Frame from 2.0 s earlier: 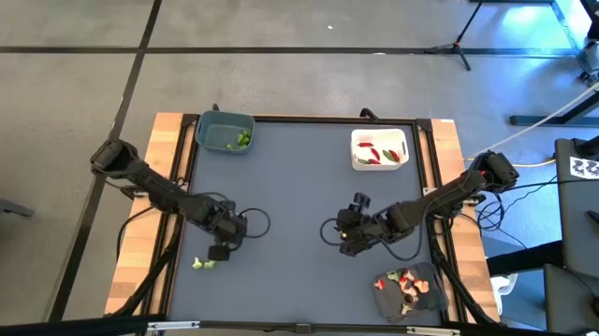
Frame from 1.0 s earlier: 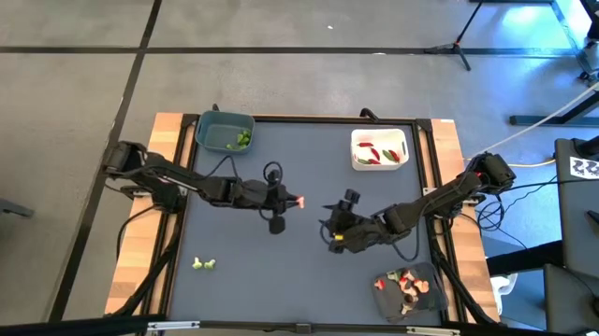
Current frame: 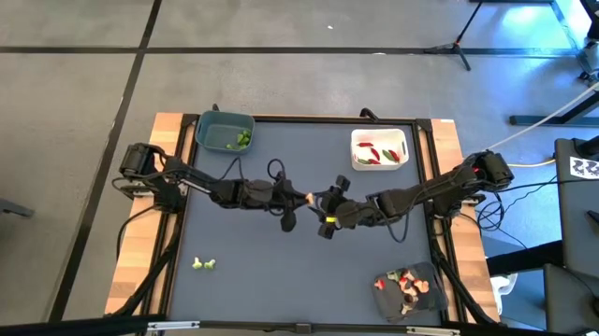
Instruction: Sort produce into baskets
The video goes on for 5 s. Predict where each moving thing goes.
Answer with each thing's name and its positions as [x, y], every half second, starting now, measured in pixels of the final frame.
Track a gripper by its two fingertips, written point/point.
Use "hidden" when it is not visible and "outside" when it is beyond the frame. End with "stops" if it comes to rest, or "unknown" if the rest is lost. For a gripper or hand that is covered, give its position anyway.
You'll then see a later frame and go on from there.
pink toy vegetable piece: [309, 199] [310, 197] [315, 208] hidden hidden hidden [394, 290] stops
robot's left gripper: [311, 199]/[312, 201] [312, 198]/[313, 200] [312, 197]/[313, 203] [308, 198]/[309, 207] [307, 197]/[309, 207] [307, 197]/[309, 207] [307, 198]/[309, 208] [305, 207]/[306, 217] [277, 222]/[276, 233] [254, 233]/[253, 245] [228, 240]/[227, 251]
robot's right gripper: [309, 208]/[314, 196] [310, 200]/[311, 198] [313, 202]/[313, 202] [346, 256]/[346, 255] [400, 289]/[400, 288] [401, 288]/[401, 288] [415, 301]/[419, 293] [382, 278]/[385, 269] [345, 227]/[349, 215] [317, 237]/[317, 224] [315, 238]/[315, 226]

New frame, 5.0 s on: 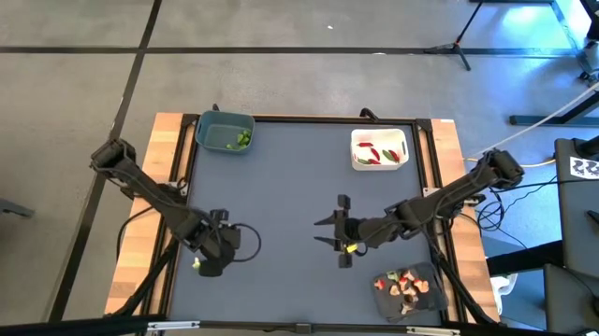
robot's left gripper: [228, 240]/[227, 251] [212, 249]/[211, 260] [213, 259]/[213, 269] [204, 270]/[204, 280] [209, 260]/[209, 271] [212, 260]/[213, 269] [216, 267]/[216, 271] [215, 274]/[215, 274] [240, 272]/[240, 272] [282, 240]/[282, 240] [292, 235]/[292, 235]
robot's right gripper: [315, 238]/[315, 226] [305, 234]/[306, 222] [303, 239]/[304, 228] [303, 239]/[304, 228] [303, 240]/[304, 229] [303, 240]/[304, 229] [303, 240]/[304, 229] [303, 240]/[304, 229] [302, 240]/[303, 229] [294, 246]/[295, 232] [290, 245]/[290, 235]

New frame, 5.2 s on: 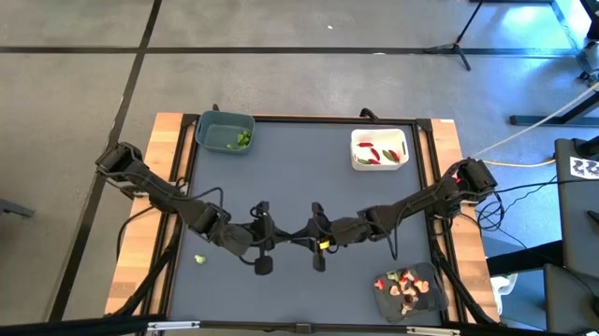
pale green toy vegetable piece: hidden hidden [357, 282] hidden [391, 304] [391, 304] [391, 304] [389, 304] hidden hidden [389, 304]
pale green toy vegetable piece: [200, 259] [200, 259] [200, 259] hidden hidden hidden hidden hidden [281, 256] [308, 255] [313, 259]
robot's left gripper: [293, 236]/[293, 236] [291, 236]/[290, 245] [254, 240]/[254, 252] [224, 247]/[225, 258] [203, 254]/[203, 264] [202, 254]/[201, 264] [203, 257]/[203, 258] [235, 259]/[235, 261] [282, 256]/[282, 260] [310, 256]/[310, 260] [316, 259]/[315, 263]
robot's right gripper: [290, 243]/[290, 240] [296, 243]/[296, 243] [358, 284]/[358, 284] [408, 302]/[408, 301] [409, 299]/[413, 286] [407, 300]/[412, 285] [407, 305]/[412, 289] [397, 328]/[395, 309] [359, 287]/[360, 268] [326, 272]/[328, 252] [314, 271]/[315, 256]

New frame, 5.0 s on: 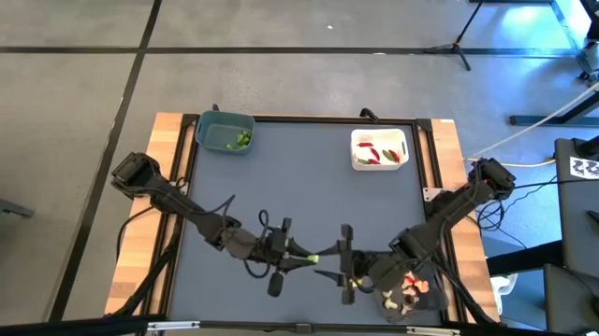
pale green toy vegetable piece: [313, 259] [334, 270] [356, 282] [378, 294] [394, 297] [401, 298] stops
robot's left gripper: [316, 259]/[315, 263] [316, 259]/[315, 263] [311, 254]/[309, 267] [295, 249]/[295, 261] [294, 249]/[293, 260] [290, 239]/[288, 250] [263, 200]/[263, 202] [252, 184]/[252, 184] [249, 185]/[249, 185] [249, 192]/[249, 193] [242, 187]/[242, 187]
robot's right gripper: [314, 271]/[315, 256] [313, 263]/[313, 261] [323, 266]/[323, 265] [382, 299]/[382, 298] [403, 297]/[403, 293] [384, 285]/[385, 275] [345, 229]/[345, 227] [342, 204]/[342, 203] [364, 202]/[364, 201] [376, 207]/[376, 206] [379, 206]/[379, 205]

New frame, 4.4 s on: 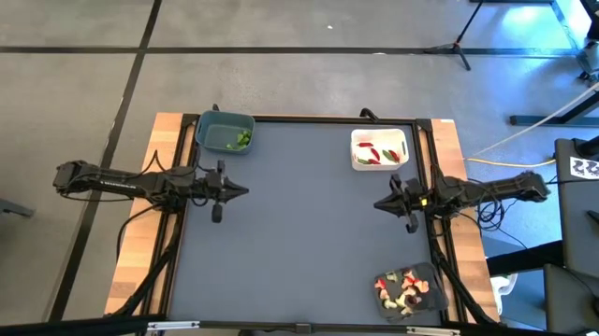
robot's left gripper: [249, 191]/[249, 192] [244, 188]/[244, 188] [238, 187]/[238, 187] stops

